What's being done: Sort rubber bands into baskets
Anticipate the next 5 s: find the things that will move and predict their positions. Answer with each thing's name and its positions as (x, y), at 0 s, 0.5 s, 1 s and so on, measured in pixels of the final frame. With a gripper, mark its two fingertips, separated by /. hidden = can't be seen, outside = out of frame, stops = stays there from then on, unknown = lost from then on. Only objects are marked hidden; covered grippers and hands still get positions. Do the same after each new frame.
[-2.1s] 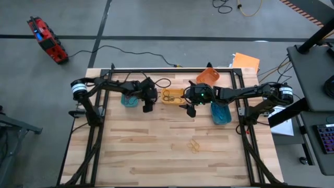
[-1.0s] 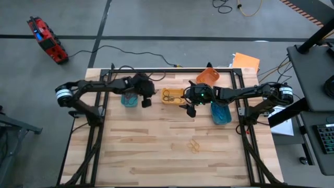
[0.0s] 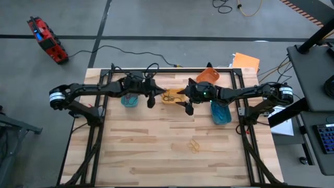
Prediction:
black rubber band: (166, 91) (173, 92) (177, 91) (179, 91) (178, 91) (176, 92) (176, 92) hidden hidden (177, 98) (177, 98)
robot's left gripper: (165, 91)/(165, 91) (171, 93)/(171, 93) (176, 89)/(176, 89) (178, 90)/(178, 90) (178, 90)/(178, 91) (173, 88)/(174, 94) (162, 84)/(164, 90) (158, 84)/(160, 91) (159, 85)/(161, 92) stops
robot's right gripper: (176, 102)/(177, 94) (174, 97)/(176, 88) (173, 96)/(175, 87) (174, 94)/(175, 88) (174, 91)/(174, 91) (177, 91)/(177, 90) (175, 90)/(175, 90) (173, 93)/(173, 93) (171, 95)/(173, 91) (178, 107)/(180, 102) (193, 134)/(193, 128)

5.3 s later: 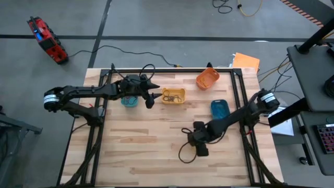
robot's left gripper: (160, 87)/(162, 94) (160, 92)/(162, 98) (161, 96)/(162, 103) (161, 98)/(162, 105) (160, 99)/(161, 106) (155, 98)/(156, 105) (154, 97)/(155, 104) (153, 97)/(155, 104) (153, 97)/(155, 104) (144, 98)/(145, 106) (122, 94)/(123, 103)
robot's right gripper: (195, 145)/(195, 138) (193, 149)/(192, 143) (192, 147)/(192, 146) (191, 140)/(191, 140) (186, 116)/(186, 116) (192, 77)/(192, 77) (206, 69)/(206, 69) (207, 75)/(207, 75) (202, 78)/(206, 75) (182, 98)/(182, 92) (197, 103)/(197, 97)

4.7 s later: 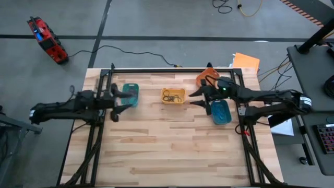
robot's left gripper: (134, 96)/(134, 104) (123, 95)/(123, 103) (132, 104)/(132, 112) stops
robot's right gripper: (189, 102)/(188, 97) (202, 104)/(201, 99) (212, 107)/(212, 104) (215, 107)/(215, 106) (211, 110)/(211, 109) stops

